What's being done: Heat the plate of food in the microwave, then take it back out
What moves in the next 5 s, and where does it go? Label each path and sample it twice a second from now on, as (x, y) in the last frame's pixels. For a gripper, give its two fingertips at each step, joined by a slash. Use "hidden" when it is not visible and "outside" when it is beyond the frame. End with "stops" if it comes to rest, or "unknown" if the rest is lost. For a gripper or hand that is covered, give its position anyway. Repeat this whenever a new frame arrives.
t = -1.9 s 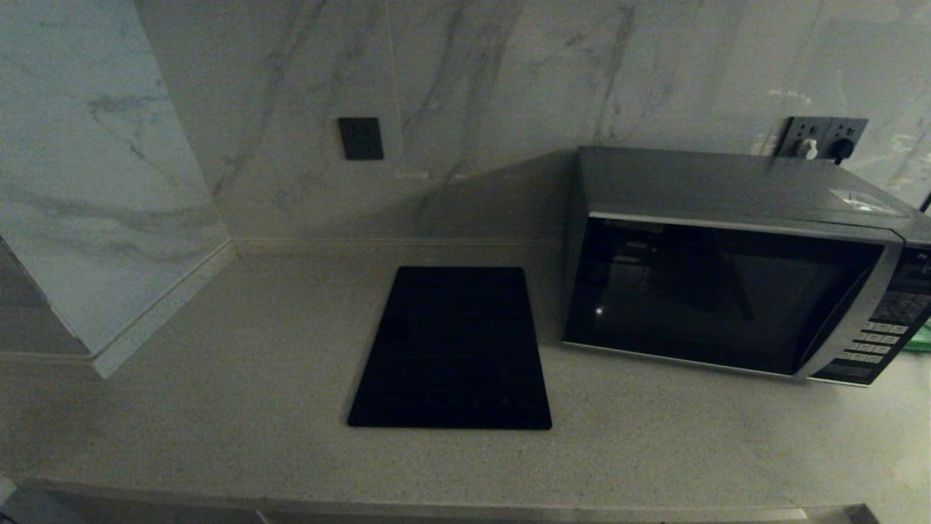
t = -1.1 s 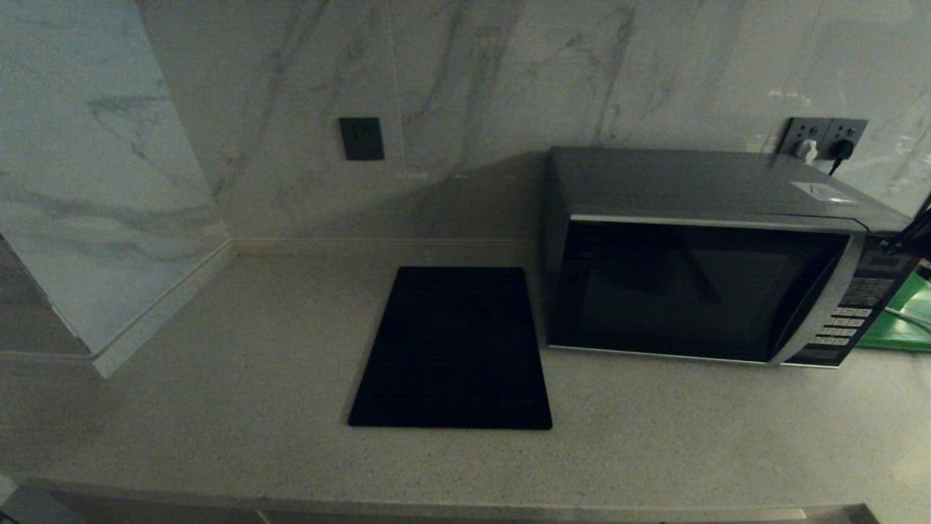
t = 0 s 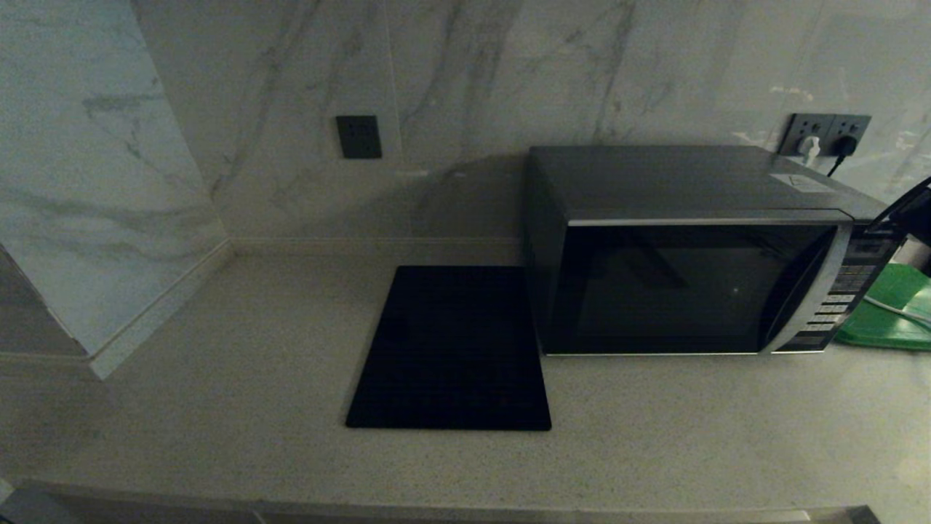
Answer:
black robot gripper: (857, 247)/(863, 255) outside outside (829, 275)/(834, 266) (730, 279)/(736, 271) (646, 273)/(652, 265) (596, 270)/(602, 263) (571, 270)/(577, 263) (551, 266)/(557, 259) (569, 258)/(575, 250) (703, 237)/(708, 230)

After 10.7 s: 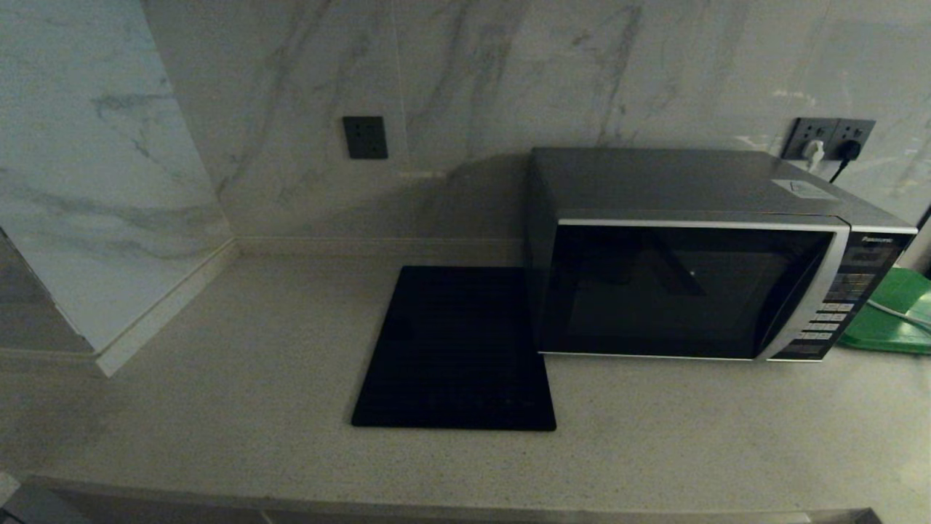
black robot gripper: outside outside outside outside outside outside outside outside outside (874, 308)/(892, 310) (823, 307)/(859, 309)

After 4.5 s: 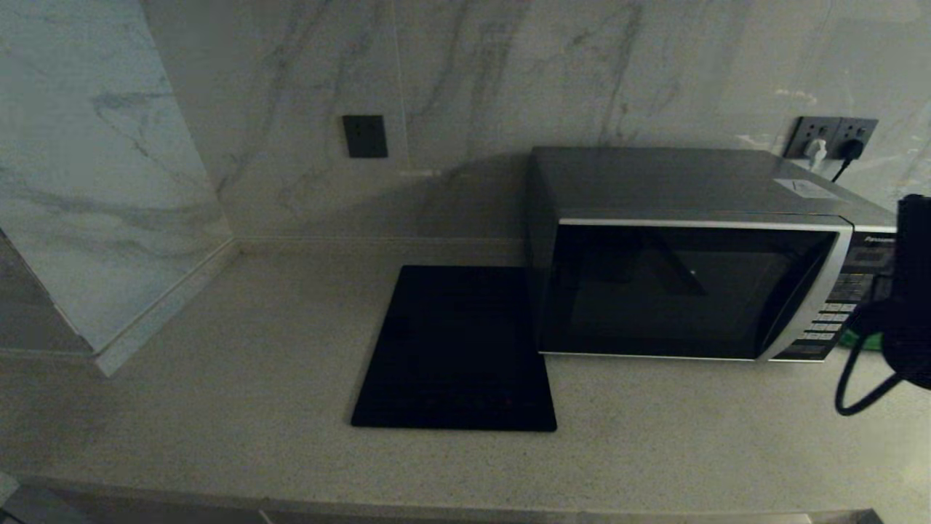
silver and black microwave: (706, 252) (706, 252) (706, 252) (706, 252) (706, 252) (706, 252) (706, 252) (710, 252) (715, 253) (720, 255) (728, 257)
black robot gripper: (877, 309)/(895, 310) (826, 307)/(861, 310) (775, 305)/(827, 309) (736, 305)/(802, 309) (744, 306)/(813, 310) (758, 306)/(824, 310) (781, 306)/(809, 309) (786, 310)/(806, 312) (787, 314)/(807, 315) (790, 317)/(810, 319) (799, 326)/(819, 329)

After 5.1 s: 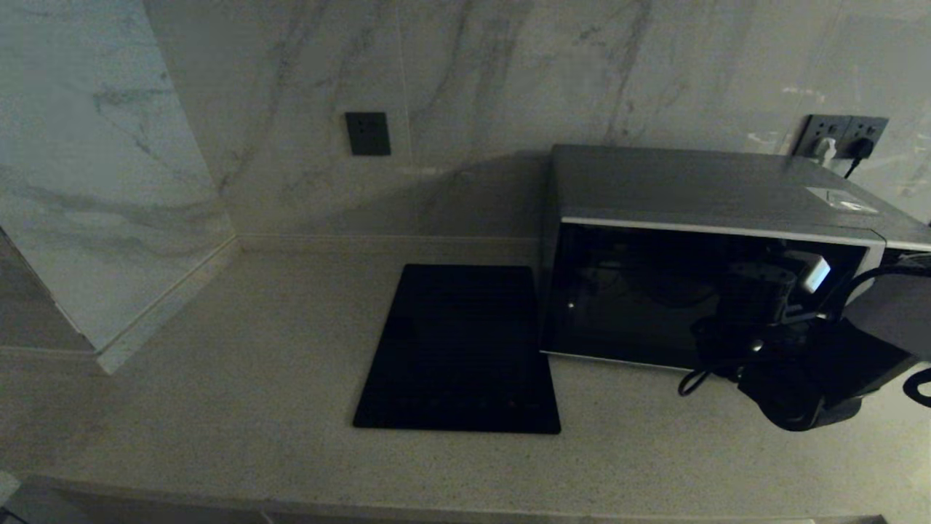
black robot gripper: (800, 327)/(820, 330) (818, 347)/(839, 350) (831, 363)/(853, 366) (810, 353)/(837, 356) (794, 357)/(868, 365) (813, 355)/(892, 371) outside outside outside outside outside

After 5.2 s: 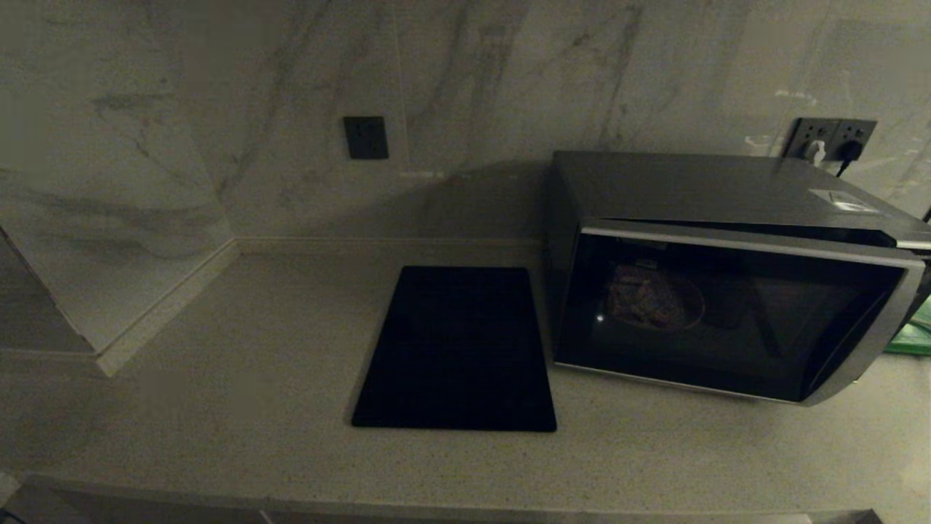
black robot gripper: outside outside outside outside outside outside (905, 231)/(912, 236) (858, 238)/(865, 242) (851, 249)/(860, 253) (864, 275)/(872, 280) (871, 291)/(880, 295)

